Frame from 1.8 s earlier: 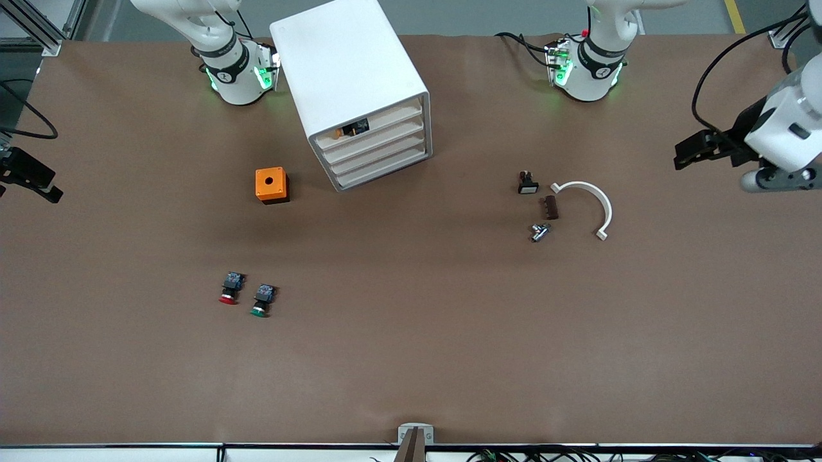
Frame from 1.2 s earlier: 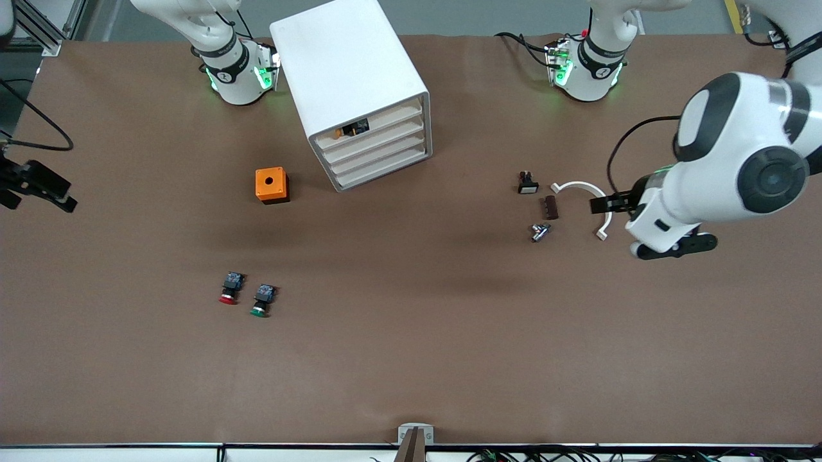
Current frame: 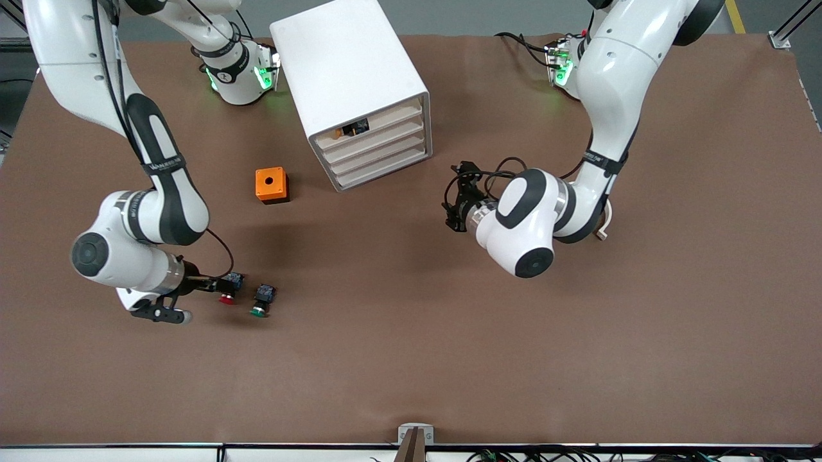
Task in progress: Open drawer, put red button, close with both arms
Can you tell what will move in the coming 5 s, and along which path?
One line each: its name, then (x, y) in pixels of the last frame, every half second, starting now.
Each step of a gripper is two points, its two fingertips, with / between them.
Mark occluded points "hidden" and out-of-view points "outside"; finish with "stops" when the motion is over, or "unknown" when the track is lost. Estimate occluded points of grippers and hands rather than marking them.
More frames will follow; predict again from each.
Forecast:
red push button: (231, 287) (231, 287) (231, 287) (228, 292) (225, 297) (239, 283) (258, 264) (277, 244) (328, 223) (371, 203) (389, 187)
white drawer: (358, 100) (358, 100) (358, 100) (358, 100) (358, 100) (364, 114) (372, 132) (380, 150) stops
robot's left gripper: (445, 203)/(454, 168) (414, 185)/(416, 155) (397, 168)/(393, 147) (385, 150)/(381, 135) (382, 142)/(381, 138) (397, 167)/(396, 163) (416, 192)/(415, 185) (446, 222)/(446, 193) (493, 239)/(498, 204) (529, 237)/(551, 201) (549, 221)/(584, 192)
robot's right gripper: (196, 284)/(228, 289) (209, 281)/(239, 286) (215, 274)/(243, 279) (226, 273)/(239, 276) (226, 279)/(239, 282) (207, 277)/(222, 280) (233, 249)/(247, 256) (284, 223)/(296, 236) (343, 207)/(350, 222) (388, 188)/(394, 202) (403, 174)/(409, 187)

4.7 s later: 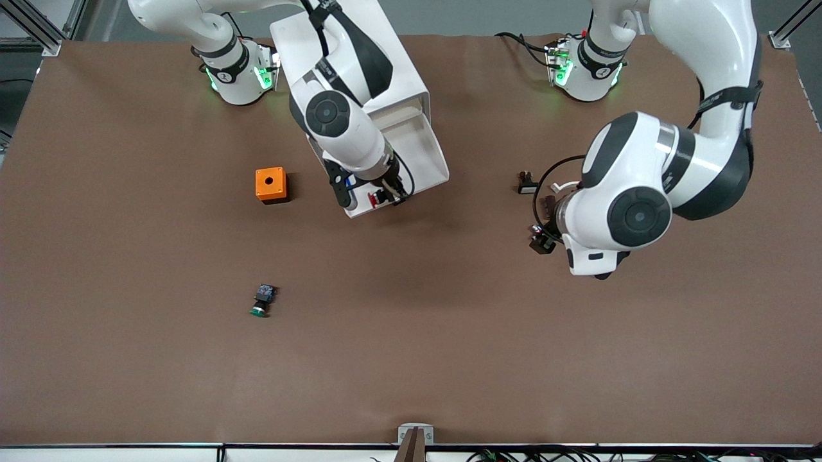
red push button: (384, 195) (391, 186) (394, 189) (394, 189) (394, 189) (394, 189) (394, 189) (392, 182) (388, 172) hidden (371, 137)
white drawer: (381, 154) (381, 154) (381, 154) (381, 154) (381, 154) (381, 154) (381, 154) (379, 148) (370, 126) (360, 103) (358, 100)
robot's left gripper: (538, 235)/(565, 201) (557, 215)/(597, 189) (588, 191)/(636, 173) (659, 169)/(714, 156) (601, 213)/(651, 211) (487, 231)/(529, 238) (416, 232)/(452, 234) (397, 203)/(433, 202) (388, 178)/(423, 176) (371, 152)/(405, 149) (377, 168)/(412, 162)
robot's right gripper: (398, 182)/(404, 196) (402, 171)/(409, 186) (383, 172)/(396, 205) (262, 217)/(285, 247) (154, 233)/(189, 250) (55, 215)/(101, 222) (25, 193)/(78, 198) stops

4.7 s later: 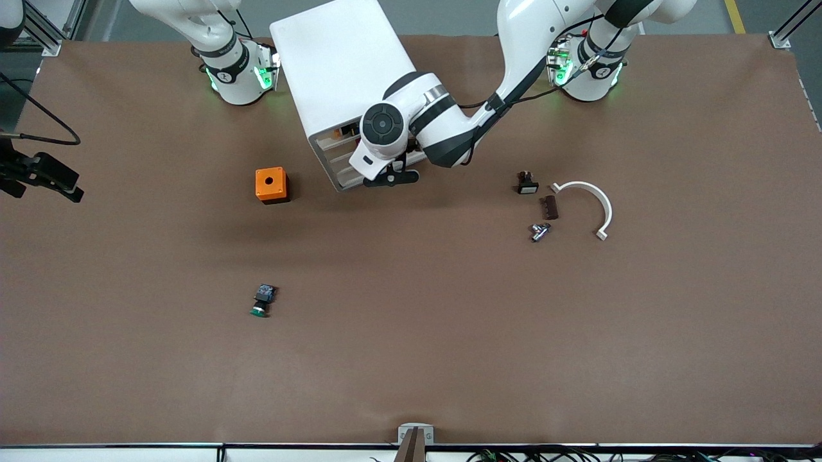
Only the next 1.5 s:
robot's left gripper: (371, 152)/(405, 149) (414, 204)/(451, 191) (571, 221)/(613, 205) (669, 190)/(720, 179)

